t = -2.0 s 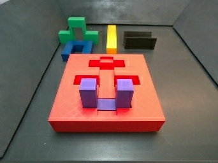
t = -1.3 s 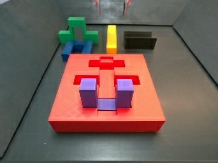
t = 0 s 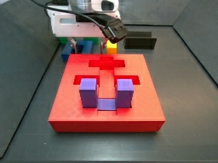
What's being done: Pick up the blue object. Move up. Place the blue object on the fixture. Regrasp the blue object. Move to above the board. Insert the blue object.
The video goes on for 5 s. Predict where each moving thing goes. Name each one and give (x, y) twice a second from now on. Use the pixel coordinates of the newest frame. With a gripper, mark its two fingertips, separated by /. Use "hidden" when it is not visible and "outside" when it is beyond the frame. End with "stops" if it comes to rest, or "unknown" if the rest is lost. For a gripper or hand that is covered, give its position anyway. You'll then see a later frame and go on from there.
blue U-shaped block: (77, 50) (77, 50) (78, 51) (78, 51) (78, 51) (78, 47) (81, 42) (85, 36) (98, 24) (111, 19) (122, 17)
gripper: (101, 54)/(78, 54) (98, 55)/(75, 55) (91, 57)/(81, 57) (91, 58)/(81, 58) (93, 58)/(83, 57) (93, 58)/(83, 58) (92, 46)/(81, 46) (101, 42)/(89, 42) (117, 29)/(104, 29) (130, 18)/(118, 19) (141, 15)/(128, 16)

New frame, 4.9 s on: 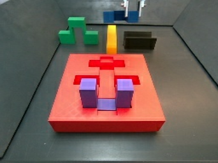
blue U-shaped block: (121, 17) (127, 20) (133, 23) (138, 27) (142, 32) (143, 34) stops
gripper: (139, 16)/(126, 16) (147, 12)/(135, 13) (150, 20)/(139, 20) (153, 26)/(142, 27) (157, 29)/(147, 30) (170, 23)/(147, 24) (173, 25)/(150, 23) (174, 27)/(151, 24) (173, 26)/(150, 23) (173, 27)/(150, 25) (170, 30)/(148, 28)

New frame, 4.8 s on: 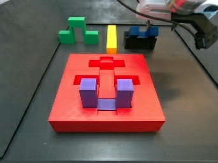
blue U-shaped block: (143, 34) (143, 34) (144, 34) (144, 34) (144, 33) (148, 19) (153, 0) hidden hidden hidden (94, 3)
gripper: (172, 29)/(149, 27) (167, 32)/(146, 30) (160, 34)/(150, 33) (159, 34)/(150, 33) (159, 34)/(149, 33) (163, 25)/(153, 24) outside outside outside outside outside

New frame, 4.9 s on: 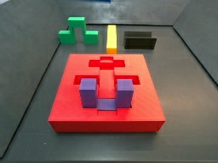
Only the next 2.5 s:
blue U-shaped block: (91, 0) (106, 16) (116, 33) (111, 46) (109, 48) (106, 51)
gripper: outside outside (142, 25)/(126, 26) (132, 39)/(118, 39) (129, 39)/(115, 40) (125, 42)/(111, 42)

